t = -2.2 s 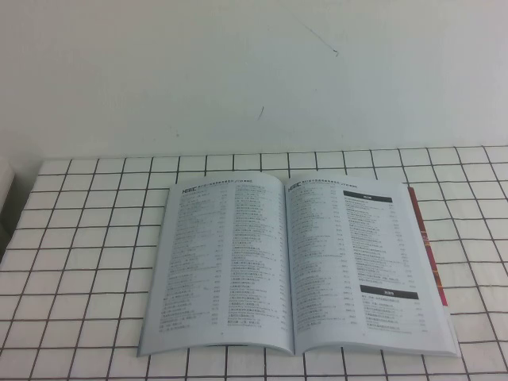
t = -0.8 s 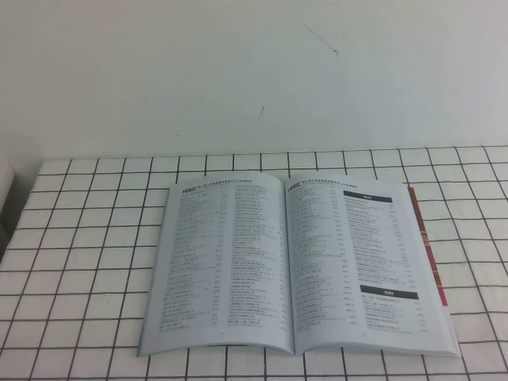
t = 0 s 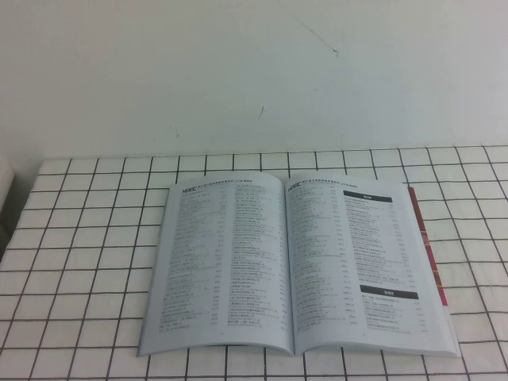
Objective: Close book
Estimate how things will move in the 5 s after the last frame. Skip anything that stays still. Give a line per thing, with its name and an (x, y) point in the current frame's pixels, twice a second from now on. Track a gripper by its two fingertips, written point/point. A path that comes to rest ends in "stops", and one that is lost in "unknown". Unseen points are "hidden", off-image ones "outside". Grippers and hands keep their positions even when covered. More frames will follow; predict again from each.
white HEEC catalogue book: (295, 266) (295, 266) (295, 266) (295, 266) (295, 266) (312, 263) (350, 258) (353, 262) (349, 266) stops
left gripper: outside outside (67, 270)/(67, 283) (110, 274)/(109, 287) (163, 280)/(162, 291) (217, 290)/(216, 300) (277, 248)/(273, 261) (184, 201)/(196, 230) (88, 197)/(111, 251) (63, 272)/(79, 368) (65, 275)/(80, 369)
right gripper: outside outside (502, 199)/(504, 214) (457, 237)/(460, 251) (400, 284)/(405, 297) (386, 291)/(391, 303) (400, 280)/(407, 293) outside outside outside outside

